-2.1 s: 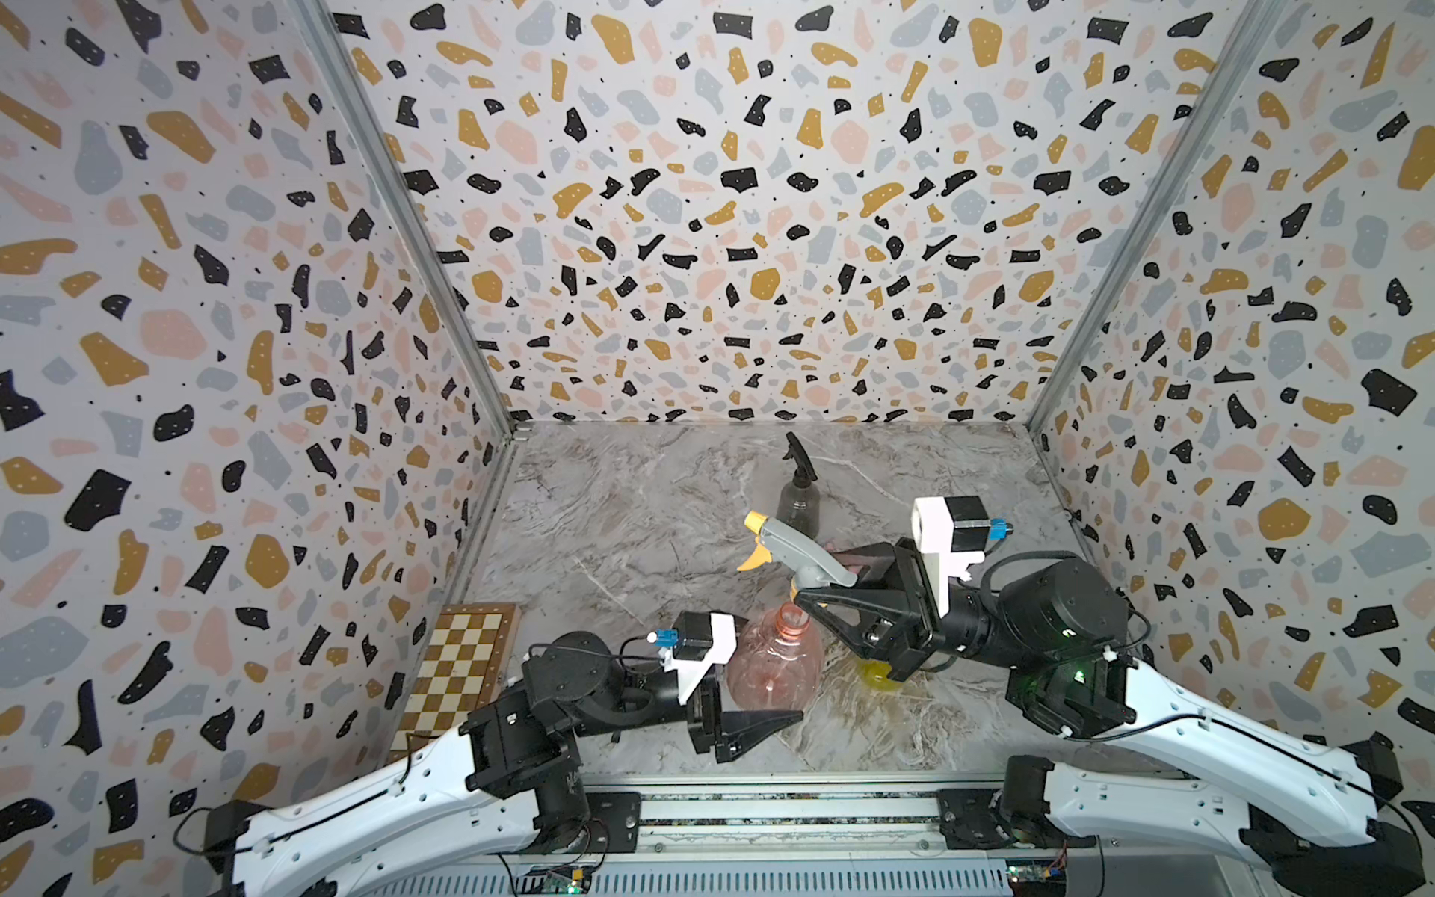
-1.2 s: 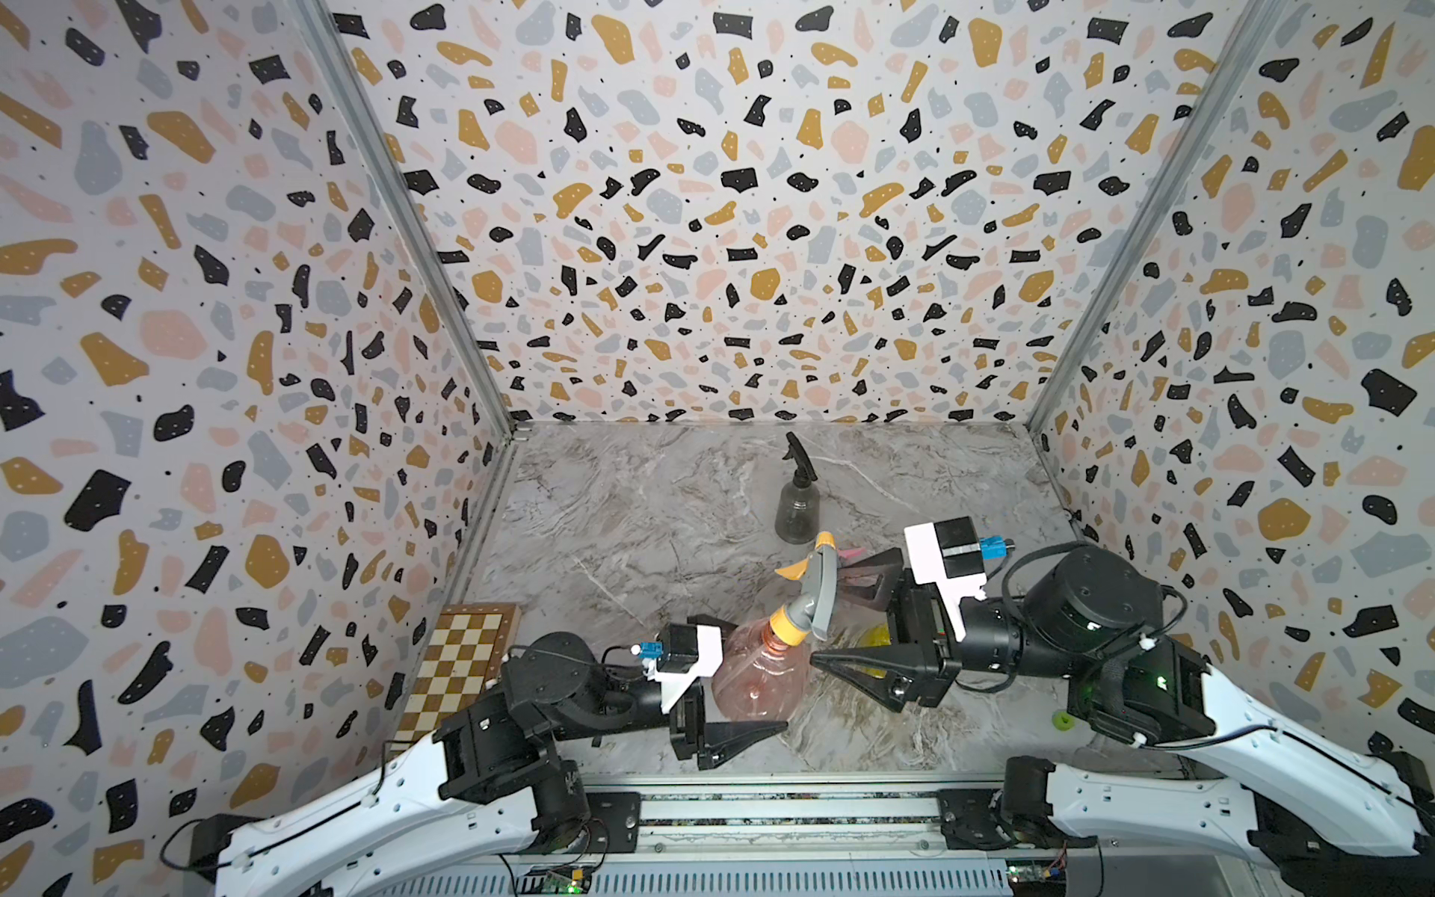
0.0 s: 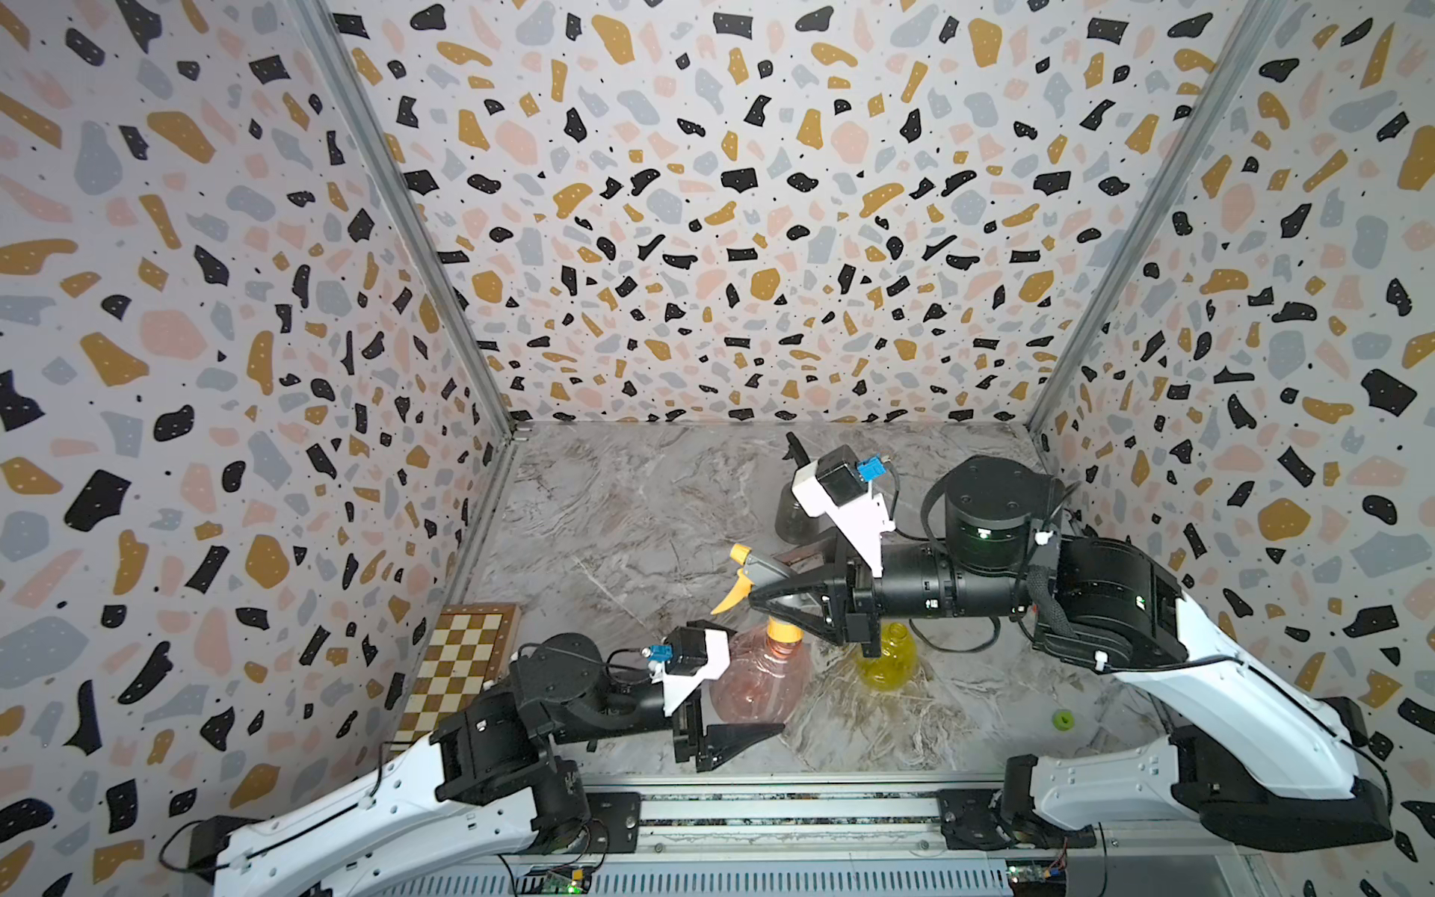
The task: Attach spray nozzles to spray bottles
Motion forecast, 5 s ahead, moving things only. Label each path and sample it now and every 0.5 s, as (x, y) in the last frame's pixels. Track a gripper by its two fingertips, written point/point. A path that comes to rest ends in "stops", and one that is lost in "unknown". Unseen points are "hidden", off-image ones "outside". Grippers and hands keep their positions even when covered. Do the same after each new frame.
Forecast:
pink translucent bottle: (762, 677) (760, 666) (758, 663) (756, 647) (754, 635) (750, 632) (747, 641) (760, 711) (767, 718) (762, 709) (751, 654)
grey and orange spray nozzle: (771, 590) (774, 583) (765, 582) (765, 566) (761, 553) (752, 544) (742, 556) (767, 626) (780, 632) (771, 623) (744, 564)
robot's left gripper: (770, 650)/(783, 725) (768, 641)/(784, 711) (762, 636)/(781, 704) (751, 611)/(783, 669) (752, 609)/(784, 664) (755, 596)/(789, 653) (759, 612)/(785, 678) (786, 677)/(785, 759) (791, 687)/(786, 770) (787, 673)/(787, 753) (770, 621)/(793, 688)
robot's right gripper: (753, 597)/(759, 576) (768, 595)/(770, 578) (754, 594)/(758, 578) (748, 565)/(759, 557) (751, 557)/(762, 550) (736, 575)/(765, 550) (807, 626)/(823, 564) (810, 694)/(798, 625) (787, 693)/(777, 641) (777, 679)/(772, 649) (741, 630)/(751, 608)

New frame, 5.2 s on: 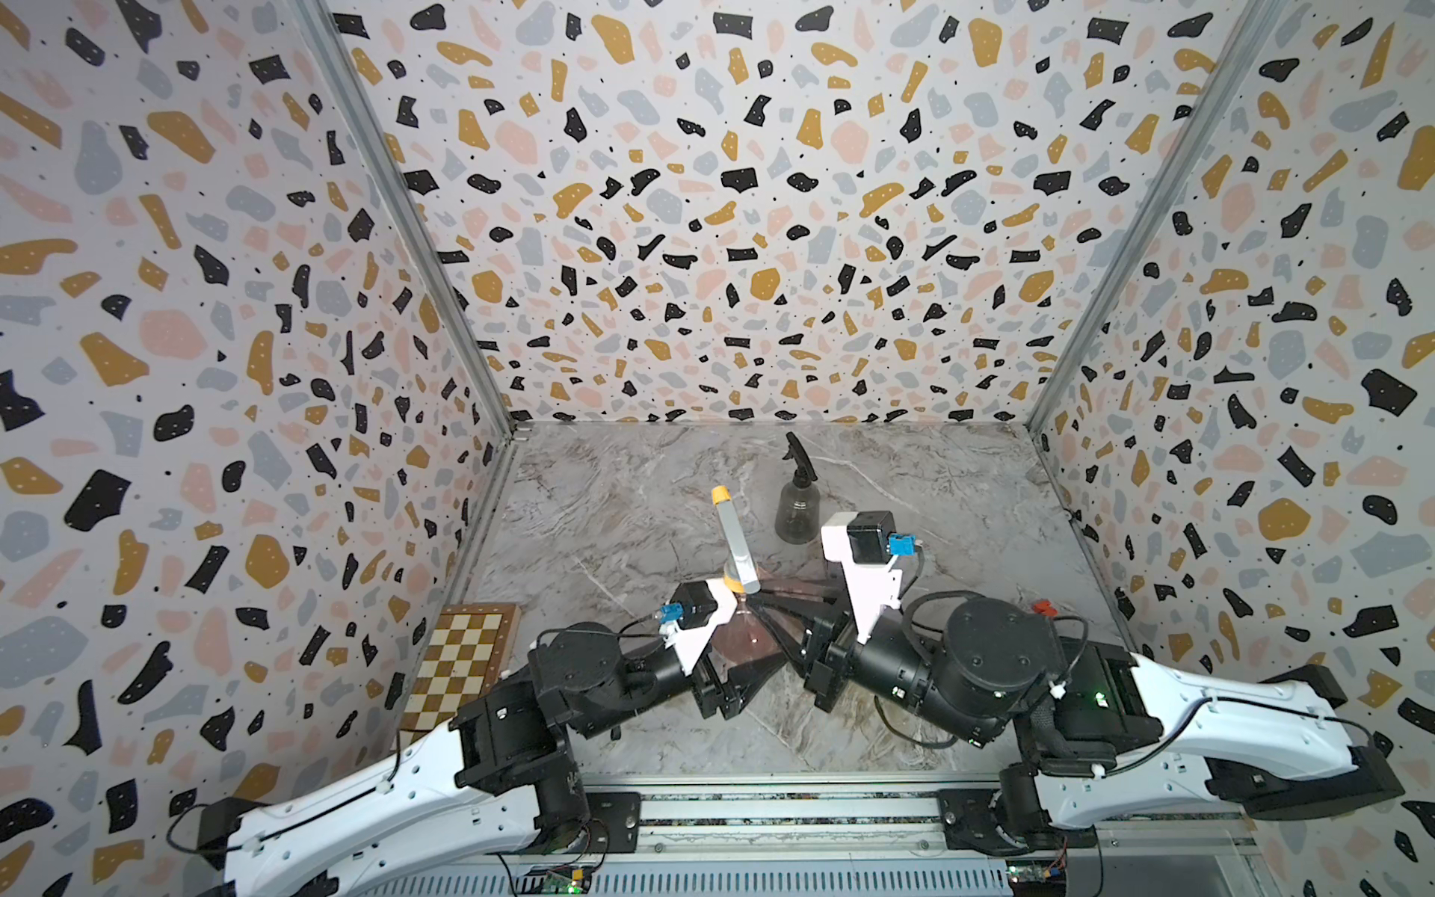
pink translucent bottle: (747, 632) (752, 686) (758, 740) (756, 732) (754, 724) (755, 689) (755, 694) (753, 720) (753, 719) (752, 708) (749, 684)
grey and orange spray nozzle: (733, 540) (748, 593) (762, 646) (771, 643) (781, 640) (768, 633) (762, 651) (762, 679) (762, 674) (758, 664) (751, 643)
robot's left gripper: (760, 594)/(792, 653) (751, 616)/(776, 683) (791, 716)/(772, 803) (790, 740)/(765, 824) (786, 709)/(775, 790) (773, 657)/(783, 732) (772, 676)/(773, 757) (783, 696)/(776, 778) (783, 689)/(778, 771) (777, 677)/(778, 758) (764, 644)/(780, 717)
robot's right gripper: (740, 607)/(750, 596) (804, 676)/(816, 612) (820, 694)/(805, 609) (811, 695)/(782, 598) (800, 700)/(777, 632) (806, 767)/(780, 686) (835, 742)/(817, 661) (783, 717)/(764, 654) (771, 703)/(756, 656) (753, 688)/(747, 655) (730, 644)/(741, 619)

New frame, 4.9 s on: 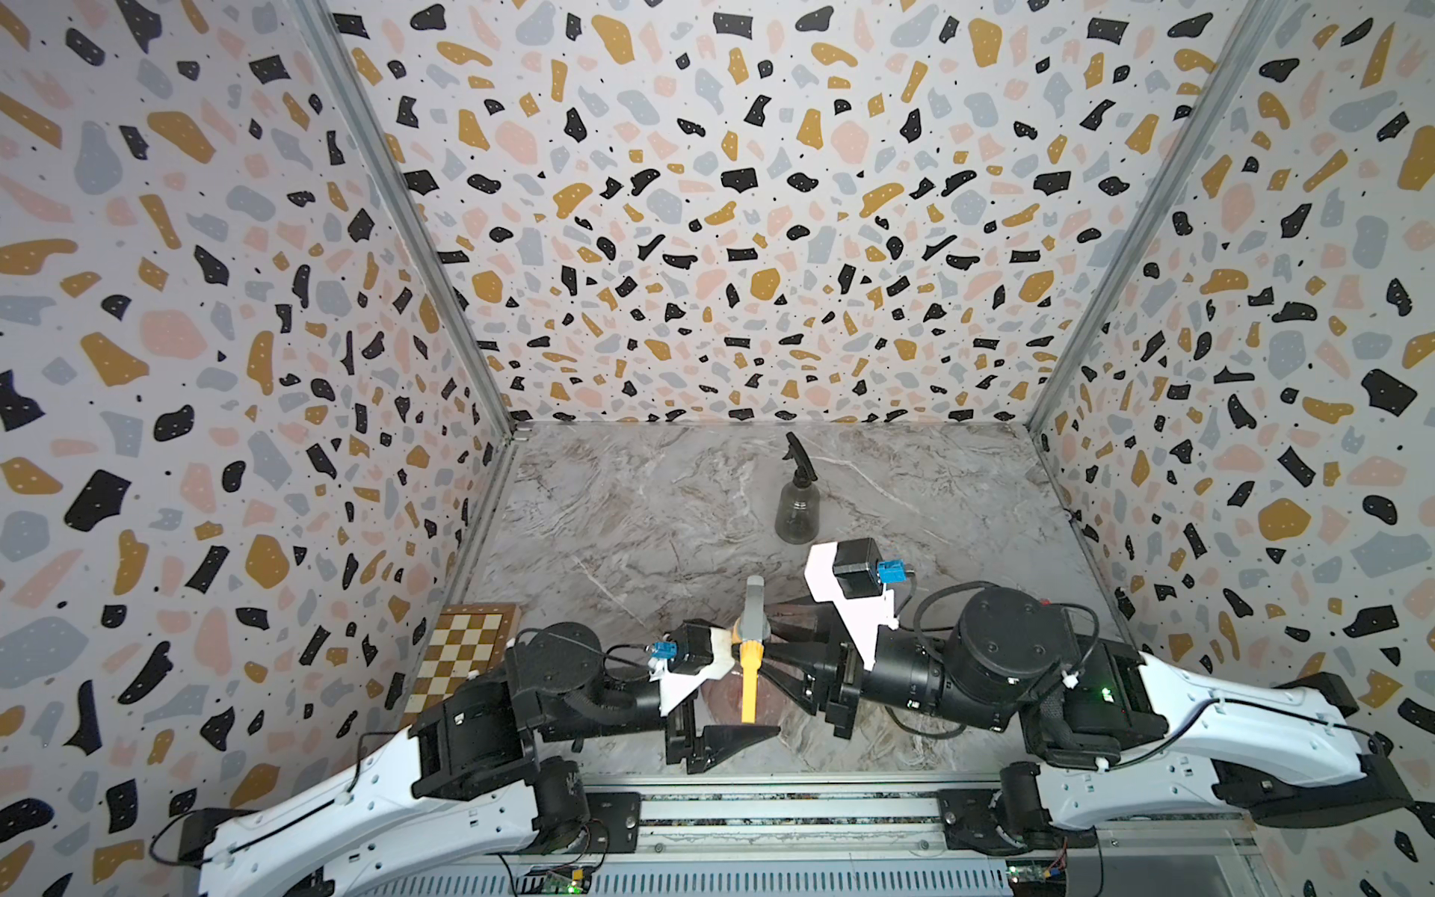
pink translucent bottle: (749, 679) (750, 703) (750, 726) (751, 743) (747, 729) (742, 693) (739, 661) (741, 693) (741, 755) stops
grey and orange spray nozzle: (751, 639) (750, 659) (750, 679) (748, 694) (744, 681) (740, 647) (741, 617) (742, 649) (742, 704) stops
robot's left gripper: (765, 647)/(779, 721) (764, 652)/(774, 729) (778, 711)/(764, 797) (779, 714)/(765, 799) (775, 697)/(767, 782) (769, 660)/(776, 739) (755, 625)/(777, 692) (761, 663)/(768, 742) (777, 733)/(754, 820) (777, 734)/(754, 821) (773, 719)/(757, 805)
robot's right gripper: (730, 654)/(739, 626) (777, 699)/(782, 635) (799, 710)/(781, 653) (775, 716)/(757, 671) (750, 706)/(742, 674) (730, 667)/(736, 638) (723, 616)/(740, 597) (794, 701)/(804, 620) (781, 751)/(765, 669) (762, 748)/(748, 692) (744, 719)/(738, 685)

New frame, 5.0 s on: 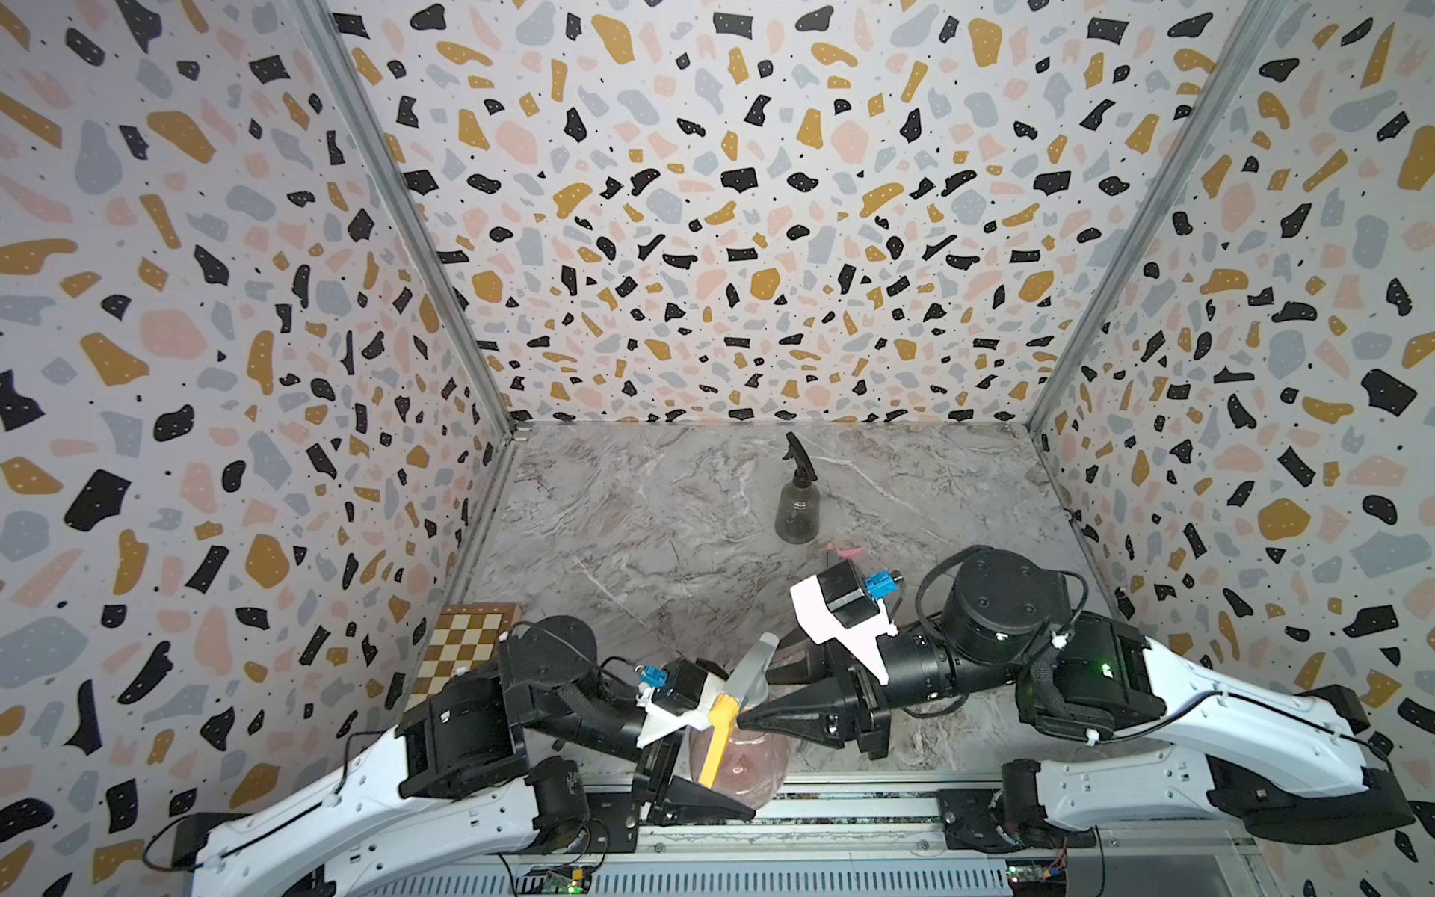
pink translucent bottle: (738, 758) (732, 738) (729, 738) (728, 756) (726, 779) (729, 765) (726, 718) (776, 628) (743, 562) (726, 539) (715, 534)
grey and orange spray nozzle: (738, 700) (730, 685) (729, 690) (726, 703) (722, 719) (715, 702) (717, 682) (778, 558) (738, 497) (719, 485) (709, 487)
robot's left gripper: (773, 719)/(756, 805) (759, 668)/(763, 748) (757, 690)/(753, 774) (768, 742)/(745, 827) (765, 747)/(740, 833) (762, 725)/(746, 812) (743, 671)/(750, 767) (717, 642)/(741, 726) (653, 630)/(684, 711) (640, 631)/(672, 713) (640, 631)/(673, 711)
robot's right gripper: (744, 719)/(738, 685) (717, 671)/(725, 642) (782, 738)/(787, 642) (768, 757)/(755, 630) (735, 739)/(727, 686) (731, 717)/(727, 689) (733, 683)/(735, 659) (787, 564)/(795, 548) (723, 505)/(733, 497) (709, 485)/(718, 480) (702, 485)/(715, 478)

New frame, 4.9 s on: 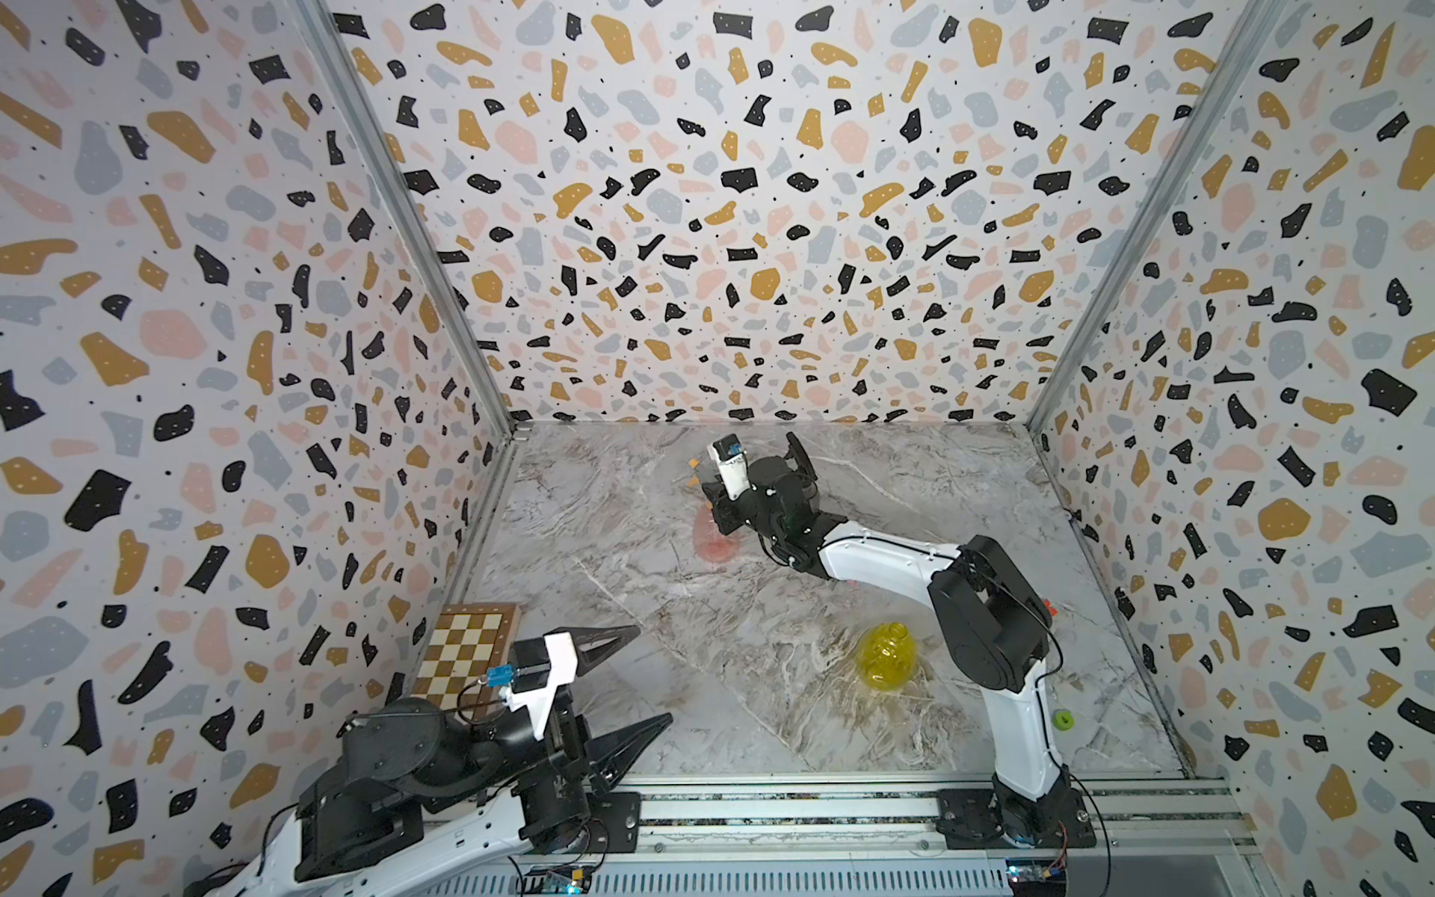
yellow translucent bottle: (886, 657) (886, 657) (886, 657) (886, 657) (886, 657) (882, 657) (851, 678) (814, 704) (774, 733) (744, 715) (740, 714)
robot's left gripper: (641, 632)/(673, 713) (640, 630)/(673, 710) (649, 624)/(685, 698) (660, 627)/(705, 674) (666, 626)/(710, 670) (671, 626)/(716, 670) (690, 632)/(733, 681) (746, 673)/(769, 743) (763, 693)/(772, 773) stops
robot's right gripper: (704, 483)/(713, 478) (697, 497)/(724, 483) (733, 507)/(769, 489) (851, 605)/(887, 594) (871, 618)/(897, 613) (881, 627)/(896, 624) (853, 609)/(865, 602) (826, 671)/(828, 654) (792, 695)/(789, 675) (766, 680)/(763, 658) (757, 684)/(754, 661)

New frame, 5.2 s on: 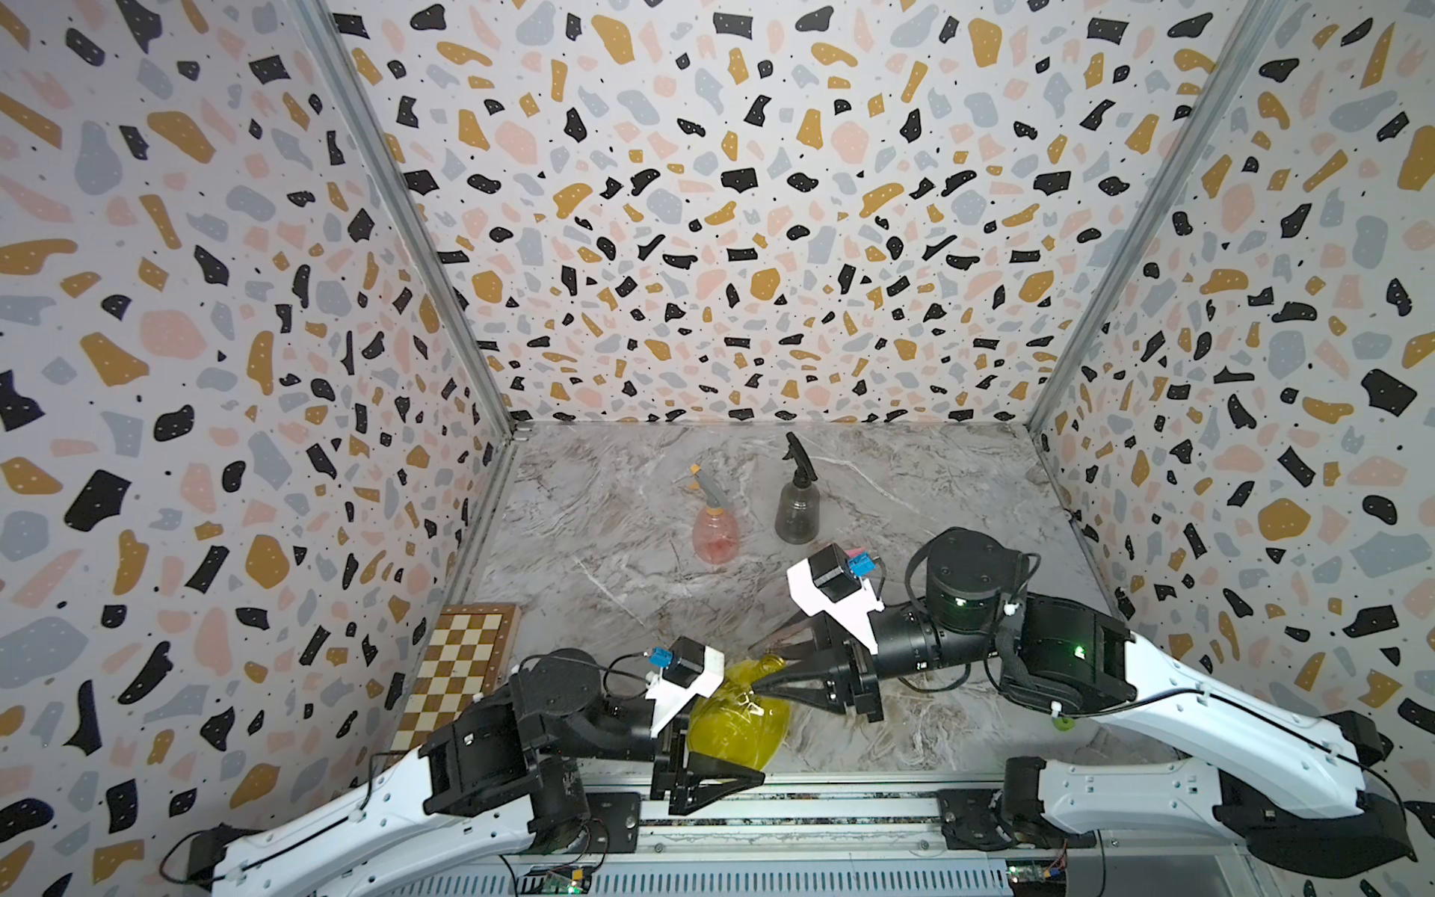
yellow translucent bottle: (738, 713) (717, 695) (694, 678) (681, 668) (677, 669) (673, 670) (670, 670) (671, 667) (685, 662) (725, 653) (762, 648)
grey and pink spray nozzle: (843, 563) (843, 563) (843, 563) (843, 563) hidden hidden hidden hidden hidden (869, 525) (863, 496)
robot's left gripper: (760, 703)/(764, 773) (738, 679)/(748, 747) (717, 653)/(737, 717) (703, 655)/(722, 719) (694, 656)/(714, 719) (690, 655)/(711, 716) (688, 654)/(711, 714) (689, 653)/(712, 712) (696, 653)/(720, 710) (732, 642)/(759, 696) (781, 651)/(801, 711)
robot's right gripper: (756, 684)/(753, 656) (840, 532)/(870, 506) (832, 575)/(866, 568) (860, 543)/(893, 549) (858, 584)/(888, 593) (834, 575)/(865, 570) (831, 577)/(856, 567) (831, 572)/(846, 565) (844, 581)/(858, 577) (864, 533)/(877, 527) (874, 519)/(877, 499)

